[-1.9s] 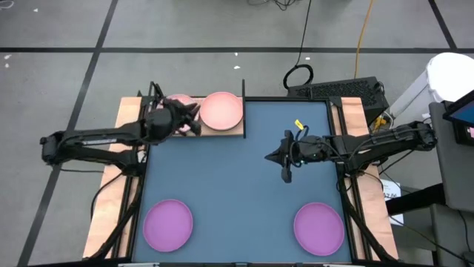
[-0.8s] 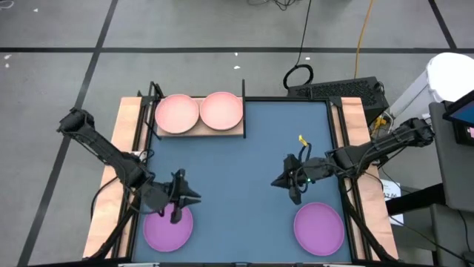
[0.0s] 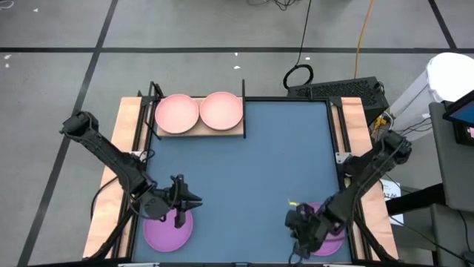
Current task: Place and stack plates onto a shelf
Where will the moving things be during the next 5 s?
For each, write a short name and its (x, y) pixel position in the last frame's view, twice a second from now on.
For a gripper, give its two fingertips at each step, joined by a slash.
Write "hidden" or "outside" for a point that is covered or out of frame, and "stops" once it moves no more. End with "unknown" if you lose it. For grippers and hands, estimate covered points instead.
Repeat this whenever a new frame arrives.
purple plate: (318, 228) (318, 229) (318, 224) (291, 211) (260, 183) (227, 151) (213, 117) (214, 109) (217, 106) (220, 104) (223, 103)
robot's left gripper: (202, 201)/(202, 205) (202, 200)/(202, 204) (202, 199)/(202, 203) (202, 199)/(202, 203) (202, 201)/(202, 205) (202, 199)/(202, 203) (202, 199)/(202, 203) (203, 196)/(203, 200) (205, 194)/(205, 198) (206, 191)/(207, 195) (207, 189)/(207, 193)
robot's right gripper: (291, 234)/(291, 234) (299, 246)/(302, 241) (304, 243)/(304, 243) (296, 232)/(296, 232) (271, 205)/(271, 205) (240, 173)/(240, 173) (221, 142)/(221, 142) (220, 125)/(220, 125) (222, 128)/(222, 128) (225, 126)/(225, 126) (227, 124)/(227, 124)

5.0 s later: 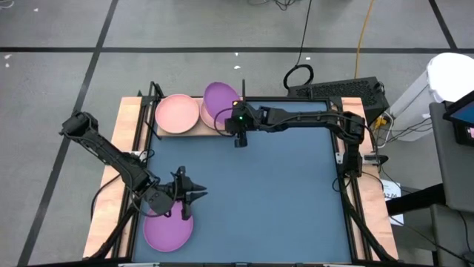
robot's left gripper: (207, 189)/(207, 193) (207, 189)/(207, 193) (207, 189)/(207, 193) (207, 189)/(207, 193) (206, 190)/(206, 194) (200, 206)/(200, 210) (200, 223)/(200, 227) (190, 238)/(190, 242) (185, 239)/(187, 243) (184, 240)/(185, 243) (181, 240)/(182, 244)
robot's right gripper: (227, 124)/(227, 124) (228, 125)/(228, 125) (229, 126)/(229, 126) (230, 125)/(229, 122) (233, 140)/(233, 134) (254, 153)/(254, 150) (266, 157)/(265, 154) (271, 178)/(270, 174) (270, 174)/(269, 170) stops

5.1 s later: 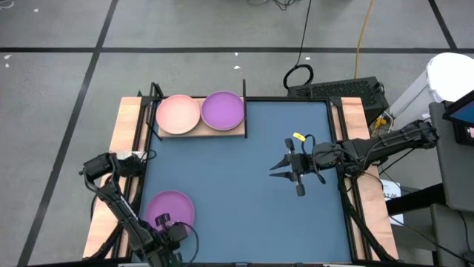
purple plate: (170, 215) (171, 214) (172, 212) (179, 206) (193, 192) (204, 171) (210, 139) (206, 117) (204, 114) (198, 117) (192, 117)
robot's left gripper: (179, 236)/(180, 240) (175, 236)/(176, 240) (174, 233)/(175, 237) (176, 230)/(176, 233) (181, 217)/(181, 217) (204, 197)/(204, 197) (209, 165)/(209, 166) (205, 139)/(205, 140) (204, 136)/(204, 137) (202, 142)/(202, 143) (194, 134)/(194, 135)

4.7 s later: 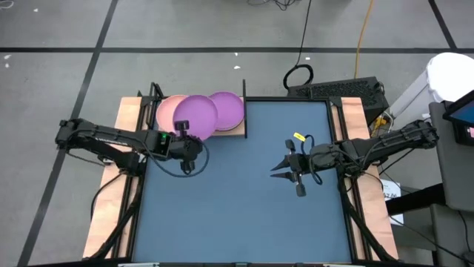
purple plate: (195, 119) (190, 115) (185, 112) (182, 110) (182, 111) (182, 113) (182, 113) (181, 111) stops
robot's left gripper: (198, 141)/(198, 142) (193, 132)/(193, 133) (190, 127)/(190, 128) (188, 126)/(188, 126) (188, 128)/(188, 128) (188, 127)/(189, 128) (188, 130)/(189, 131) (186, 127)/(186, 128) (186, 128)/(186, 129) (185, 124)/(188, 130) (193, 121)/(196, 129)

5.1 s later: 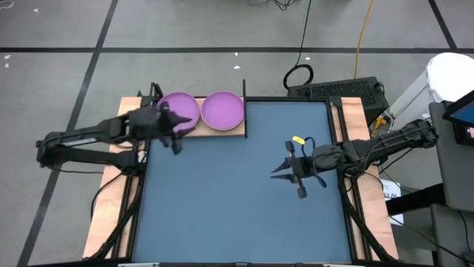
robot's left gripper: (193, 120)/(196, 128) (195, 152)/(195, 153) (195, 164)/(195, 164) (195, 166)/(195, 166) (193, 165)/(193, 165) (190, 165)/(190, 165) (189, 161)/(189, 161) (183, 162)/(183, 162) (182, 163)/(182, 163) (184, 161)/(184, 161) (185, 160)/(185, 160)
robot's right gripper: (271, 176)/(270, 173) (268, 167)/(268, 167) (266, 162)/(266, 162) (268, 163)/(268, 163) (276, 164)/(276, 164) (287, 168)/(287, 168) (287, 169)/(287, 169) (289, 168)/(289, 168) (290, 164)/(290, 164) stops

